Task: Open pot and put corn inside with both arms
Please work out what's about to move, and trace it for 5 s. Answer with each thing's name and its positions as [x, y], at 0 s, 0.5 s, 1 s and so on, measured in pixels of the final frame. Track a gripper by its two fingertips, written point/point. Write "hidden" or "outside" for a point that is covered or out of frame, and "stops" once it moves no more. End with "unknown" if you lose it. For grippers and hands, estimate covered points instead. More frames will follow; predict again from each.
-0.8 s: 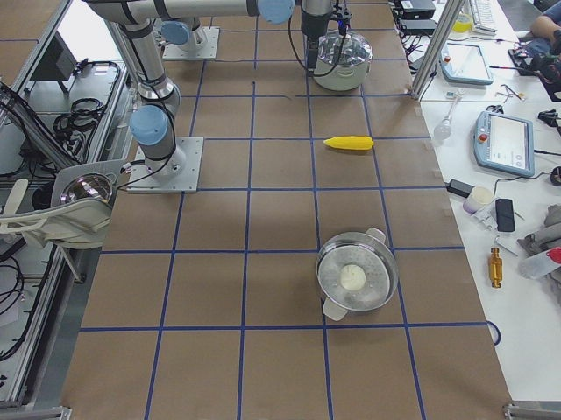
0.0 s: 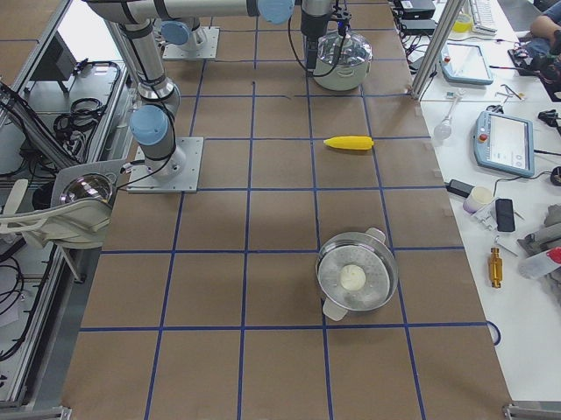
glass pot lid: [343, 47] [343, 47] [343, 47] [343, 47] [343, 47] [343, 47] [343, 47] [343, 47] [343, 47] [343, 46] [342, 29]
right gripper: [310, 76]/[310, 69] [310, 76]/[310, 69] [310, 76]/[310, 69] [311, 78]/[311, 71] [318, 86]/[318, 78] [332, 101]/[332, 94] [342, 121]/[342, 112] [350, 142]/[350, 132] [353, 148]/[353, 139] [353, 149]/[353, 140] [356, 141]/[356, 133]

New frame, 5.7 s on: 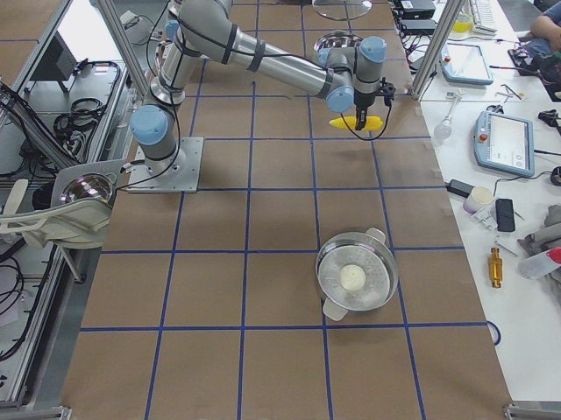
yellow corn cob: [357, 123] [351, 88] [346, 53] [343, 37] [345, 42] [345, 47] [345, 57] stops
glass pot lid: [342, 5] [329, 12] [316, 19] [309, 25] [307, 29] stops
right gripper: [359, 129]/[359, 123] [354, 94]/[354, 88] [348, 59]/[348, 53] [346, 44]/[346, 38] [347, 48]/[347, 43] [350, 48]/[349, 42] [352, 46]/[351, 40] [340, 54]/[340, 48] [320, 69]/[320, 63] [301, 83]/[302, 76] [296, 81]/[296, 74]

